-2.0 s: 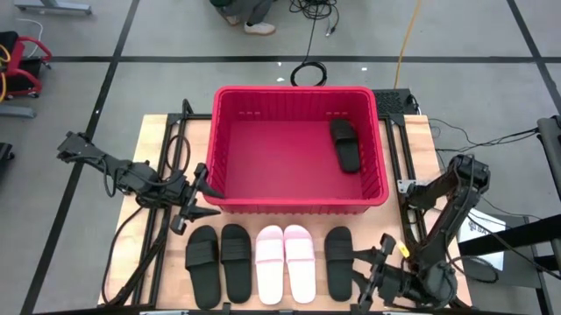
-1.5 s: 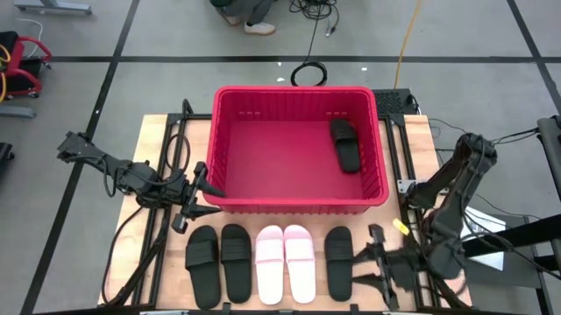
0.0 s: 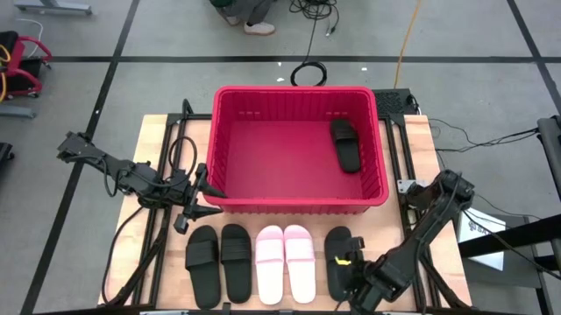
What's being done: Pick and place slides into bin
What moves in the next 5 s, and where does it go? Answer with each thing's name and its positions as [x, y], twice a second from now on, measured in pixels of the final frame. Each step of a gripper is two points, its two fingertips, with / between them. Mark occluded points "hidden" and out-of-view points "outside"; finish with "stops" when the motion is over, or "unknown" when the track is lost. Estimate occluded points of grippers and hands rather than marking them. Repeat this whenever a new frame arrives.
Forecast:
black slide sandal: [339, 263] [339, 263] [339, 263] [339, 262] [338, 261] [338, 262] [339, 265] [340, 266] [329, 261] [313, 239] [314, 200]
robot's left gripper: [227, 198]/[223, 211] [228, 197]/[223, 210] [229, 198]/[225, 211] [229, 198]/[225, 211] [229, 198]/[225, 212] [229, 198]/[225, 212] [229, 198]/[225, 212] [229, 197]/[226, 210] [230, 193]/[227, 206] [229, 177]/[228, 191] [225, 154]/[226, 167]
robot's right gripper: [345, 272]/[343, 262] [342, 268]/[340, 260] [340, 258]/[339, 252] [340, 251]/[340, 245] [339, 246]/[338, 242] [338, 246]/[338, 245] [338, 247]/[338, 246] [337, 245]/[337, 245] [318, 246]/[318, 246] [306, 219]/[306, 218] [313, 176]/[313, 176]

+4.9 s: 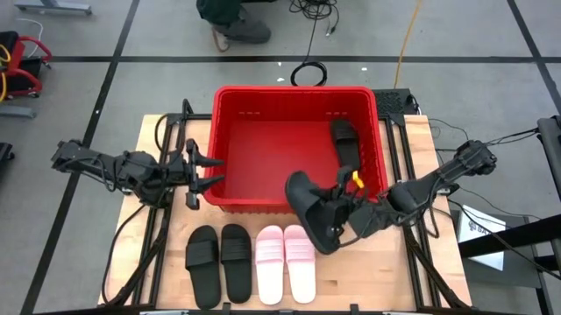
black slide sandal: [312, 213] [318, 166] [329, 146] [339, 137] [344, 139] [347, 139] [349, 139] [349, 139] [350, 138] [351, 138] [354, 142]
red plastic bin: [295, 149] [295, 149] [295, 149] [295, 149] [295, 149] [299, 151] [303, 153] stops
robot's left gripper: [226, 162]/[226, 175] [224, 140]/[227, 153] [222, 126]/[225, 137] [219, 117]/[223, 127] [225, 111]/[229, 120] stops
robot's right gripper: [310, 190]/[310, 189] [318, 144]/[318, 144] [328, 125]/[328, 124] [337, 119]/[337, 118] [345, 118]/[346, 118] [347, 118]/[347, 118] [347, 121]/[347, 120] [347, 122]/[347, 119] [347, 120]/[348, 113] [354, 124]/[355, 117] [356, 128]/[358, 120]

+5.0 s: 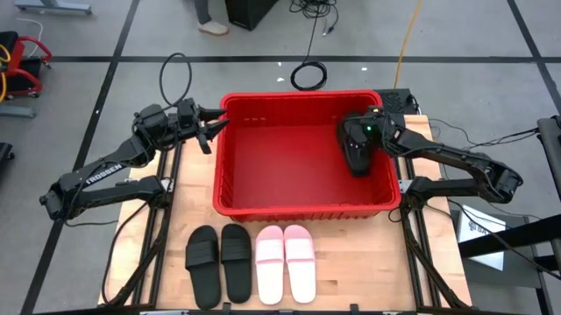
robot's left gripper: [225, 111]/[229, 120] [225, 111]/[229, 120] [225, 111]/[229, 120] [225, 111]/[229, 120] [225, 111]/[229, 120] [225, 111]/[229, 120] [229, 124]/[231, 135] [230, 148]/[228, 161] [231, 177]/[227, 190] [234, 197]/[230, 211] [233, 207]/[230, 222]
robot's right gripper: [356, 128]/[358, 120] [354, 129]/[356, 122] [355, 132]/[357, 124] [353, 136]/[355, 128] [354, 138]/[357, 131] [346, 140]/[349, 133] [334, 145]/[337, 137] [330, 159]/[334, 150] [332, 195]/[333, 185] [330, 221]/[330, 210] [328, 245]/[327, 235]

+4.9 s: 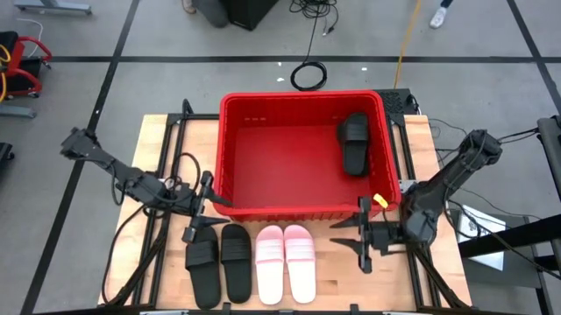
robot's right gripper: [330, 239]/[330, 228] [313, 244]/[314, 234] [304, 239]/[304, 230] [307, 249]/[307, 240] [299, 258]/[298, 249] [298, 259]/[297, 250] [295, 261]/[294, 253] [302, 266]/[301, 258] [298, 268]/[296, 261] [298, 261]/[296, 254] [300, 255]/[298, 248]

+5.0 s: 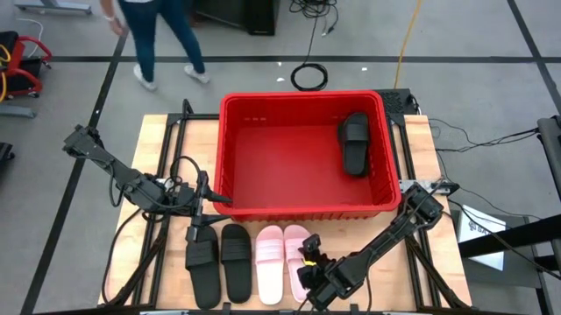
pink slide sandal: [300, 263] [299, 263] [298, 262] [299, 261] [300, 260] [300, 258] [300, 217] [305, 180] [311, 146] [322, 144] [326, 146]
robot's left gripper: [233, 202]/[231, 217] [233, 202]/[231, 217] [233, 202]/[231, 217] [232, 201]/[230, 216] [223, 185]/[222, 200] [217, 172]/[219, 186] [210, 162]/[213, 176] [208, 154]/[213, 166] [196, 125]/[203, 135] [196, 114]/[204, 124] [206, 109]/[214, 119]
robot's right gripper: [300, 255]/[298, 248] [298, 252]/[297, 245] [293, 251]/[293, 250] [290, 246]/[290, 246] [295, 248]/[295, 248] [292, 244]/[292, 243] [290, 209]/[290, 209] [299, 150]/[299, 150] [308, 129]/[308, 128] [319, 129]/[319, 129] [323, 130]/[323, 130]

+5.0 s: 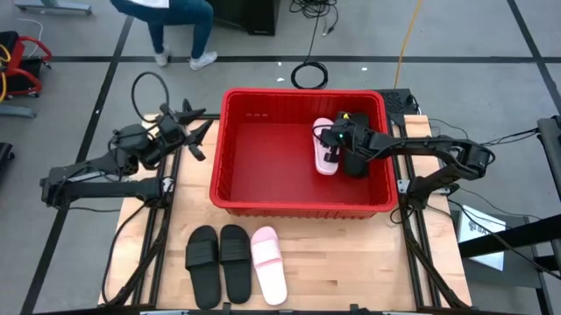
robot's left gripper: [206, 109]/[214, 119] [208, 108]/[215, 118] [208, 108]/[215, 118] [209, 109]/[216, 119] [209, 110]/[216, 120] [209, 110]/[216, 120] [210, 111]/[217, 120] [219, 128]/[223, 139] [225, 147]/[226, 158] [224, 172]/[221, 185] [227, 192]/[223, 205]
robot's right gripper: [323, 130]/[323, 130] [324, 131]/[324, 131] [323, 134]/[324, 132] [323, 137]/[325, 131] [323, 140]/[326, 132] [320, 143]/[323, 135] [319, 139]/[322, 131] [313, 142]/[317, 133] [307, 169]/[310, 159] [310, 211]/[309, 200] [309, 244]/[307, 232]

